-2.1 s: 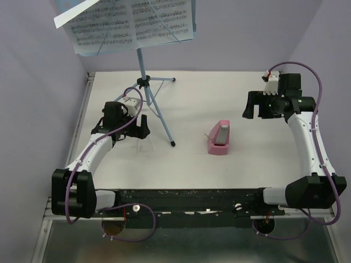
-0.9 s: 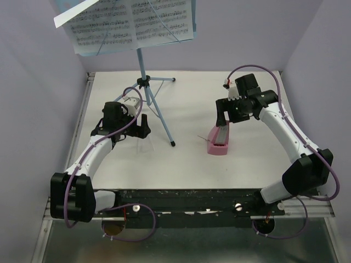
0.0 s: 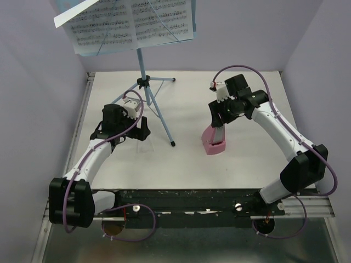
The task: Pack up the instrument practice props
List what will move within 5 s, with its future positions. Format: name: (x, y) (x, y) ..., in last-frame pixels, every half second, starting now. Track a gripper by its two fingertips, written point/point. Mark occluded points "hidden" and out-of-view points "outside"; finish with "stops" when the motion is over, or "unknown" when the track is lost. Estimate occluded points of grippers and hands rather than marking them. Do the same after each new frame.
pink metronome: (214, 139) (202, 140) (197, 142) stops
robot's left gripper: (136, 126)/(150, 132) (149, 124)/(158, 138) (169, 110)/(172, 129) (196, 112)/(192, 129) (202, 117)/(198, 130) (201, 120)/(195, 135) (204, 124)/(202, 132) stops
robot's right gripper: (212, 126)/(221, 121) (198, 127)/(202, 119) (199, 131)/(203, 115) (221, 139)/(228, 128) (216, 138)/(220, 130) (219, 130)/(225, 124) (220, 137)/(225, 128) (211, 145)/(213, 135) (210, 140)/(213, 132) (209, 136)/(212, 129) (211, 137)/(214, 129)

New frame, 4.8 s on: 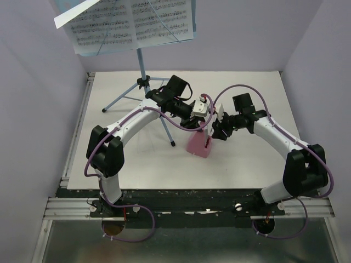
robot's left gripper: (204, 123)/(202, 131) (204, 123)/(202, 130) (204, 123)/(202, 131) (204, 123)/(202, 131) (204, 123)/(202, 131) (204, 122)/(202, 130) (204, 122)/(202, 130) (202, 122)/(201, 130) (201, 116)/(200, 131) (185, 111)/(185, 131) (148, 128)/(158, 140)
robot's right gripper: (212, 137)/(215, 129) (209, 135)/(212, 128) (210, 135)/(211, 131) (210, 134)/(211, 131) (209, 135)/(210, 133) (208, 135)/(209, 133) (207, 135)/(207, 133) (206, 137)/(206, 135) (205, 140)/(207, 132) (208, 142)/(212, 131) (211, 128)/(219, 112)

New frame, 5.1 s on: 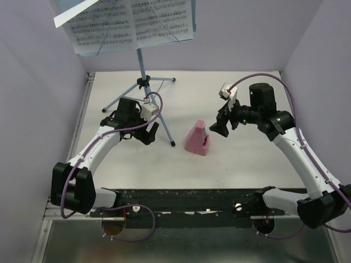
clear plastic metronome cover: (145, 140) (145, 140) (144, 140) (150, 159) (154, 168) (154, 168) (154, 168) (153, 167) (151, 169) (155, 166) (162, 163)
robot's left gripper: (143, 130)/(155, 139) (135, 134)/(149, 136) (138, 136)/(150, 137) (149, 158)/(161, 160) (124, 146)/(138, 139) (117, 148)/(131, 142) (115, 147)/(129, 142) (114, 147)/(129, 141) (114, 146)/(128, 141) (117, 148)/(131, 143) (122, 151)/(136, 147)
robot's right gripper: (210, 128)/(218, 112) (207, 131)/(214, 113) (206, 131)/(212, 113) (197, 131)/(203, 113) (175, 158)/(176, 139) (148, 157)/(161, 148) (151, 162)/(166, 157) (144, 161)/(157, 156) (140, 165)/(150, 157) (149, 164)/(153, 155) (155, 169)/(159, 152)

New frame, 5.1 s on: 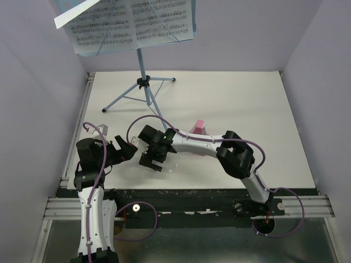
clear plastic metronome cover: (163, 163) (166, 163) (166, 163) (166, 163) (167, 162) (180, 152) (210, 116) (229, 114) (224, 128) (216, 135) (206, 132)
robot's left gripper: (122, 151)/(136, 147) (123, 151)/(136, 147) (123, 151)/(136, 147) (120, 151)/(134, 146) (117, 148)/(131, 143) (122, 118)/(138, 126) (160, 119)/(163, 139) (195, 108)/(192, 122) (201, 120)/(196, 132) (201, 122)/(198, 130) (199, 121)/(197, 128)
robot's right gripper: (155, 170)/(159, 154) (157, 171)/(161, 156) (159, 169)/(162, 155) (161, 170)/(163, 157) (163, 169)/(164, 158) (168, 163)/(169, 151) (211, 114)/(219, 101) (224, 115)/(232, 106) (221, 122)/(228, 112) (212, 138)/(215, 127) (206, 136)/(208, 124)

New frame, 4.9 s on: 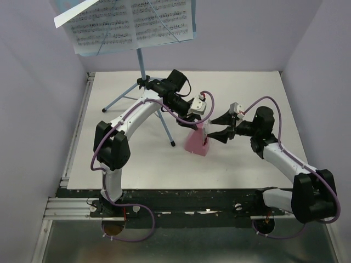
pink metronome: (197, 139) (195, 137) (194, 137) (192, 138) (191, 139) stops
clear plastic metronome cover: (207, 132) (203, 134) (202, 134) (201, 135) (199, 135) (197, 135) stops
robot's left gripper: (200, 121)/(197, 129) (197, 119)/(195, 127) (196, 119)/(193, 127) (193, 121)/(190, 129) (192, 121)/(190, 129) (192, 122)/(189, 130) stops
robot's right gripper: (208, 134)/(210, 122) (200, 136)/(203, 124) (201, 135)/(203, 123) (200, 137)/(202, 126) (197, 136)/(199, 125) (195, 138)/(197, 126) stops

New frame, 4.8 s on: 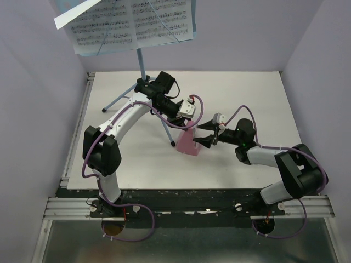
robot's left gripper: (190, 123)/(187, 130) (189, 123)/(186, 130) (189, 122)/(186, 130) (189, 121)/(186, 128) (189, 121)/(187, 129) (189, 122)/(187, 130) (190, 128)/(186, 145) (177, 125)/(177, 143) (177, 124)/(182, 140) (178, 120)/(181, 135) (168, 123)/(172, 138)
robot's right gripper: (194, 138)/(197, 126) (193, 137)/(196, 126) (192, 136)/(196, 125) (191, 136)/(194, 124) (191, 136)/(192, 125) (191, 137)/(193, 125) (192, 145)/(195, 127) (200, 138)/(203, 119) (208, 131)/(205, 114) (210, 133)/(203, 117) (191, 121)/(181, 107)

